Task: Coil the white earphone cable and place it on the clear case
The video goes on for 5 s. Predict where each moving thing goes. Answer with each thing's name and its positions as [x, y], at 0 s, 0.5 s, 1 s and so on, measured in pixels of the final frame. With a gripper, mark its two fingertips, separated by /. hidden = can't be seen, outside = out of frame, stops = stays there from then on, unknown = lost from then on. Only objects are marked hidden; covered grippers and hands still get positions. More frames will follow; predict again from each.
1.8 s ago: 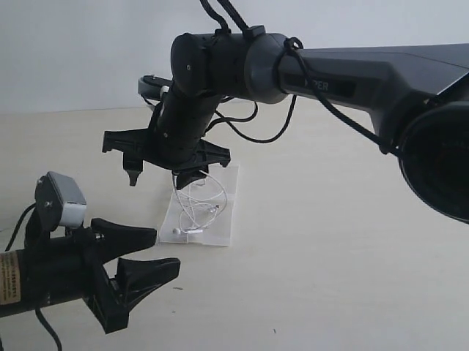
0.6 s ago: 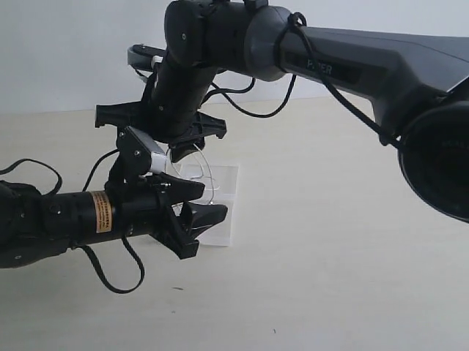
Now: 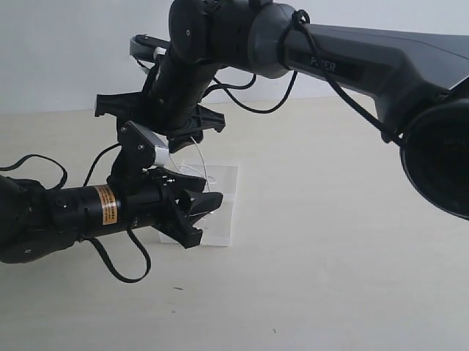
white earphone cable: [191, 187] [190, 186] [190, 189] [190, 194] [191, 198] [193, 197] [192, 203] [191, 204] stops
robot's left gripper: [204, 184]/[222, 201] [206, 181]/[214, 188] [203, 202]/[204, 202] [198, 199]/[199, 200] [194, 193]/[209, 203] [208, 196]/[229, 213] [191, 211]/[212, 227] [196, 196]/[212, 207] [114, 138]/[114, 138] outside outside
robot's right gripper: [124, 146]/[169, 150] [116, 138]/[161, 146] [120, 144]/[165, 149] [134, 155]/[178, 156] [162, 151]/[205, 144] [197, 113]/[238, 102] [235, 111]/[268, 95] [269, 101]/[270, 101] [291, 92]/[291, 92] [315, 242]/[315, 242] [332, 56]/[333, 56]

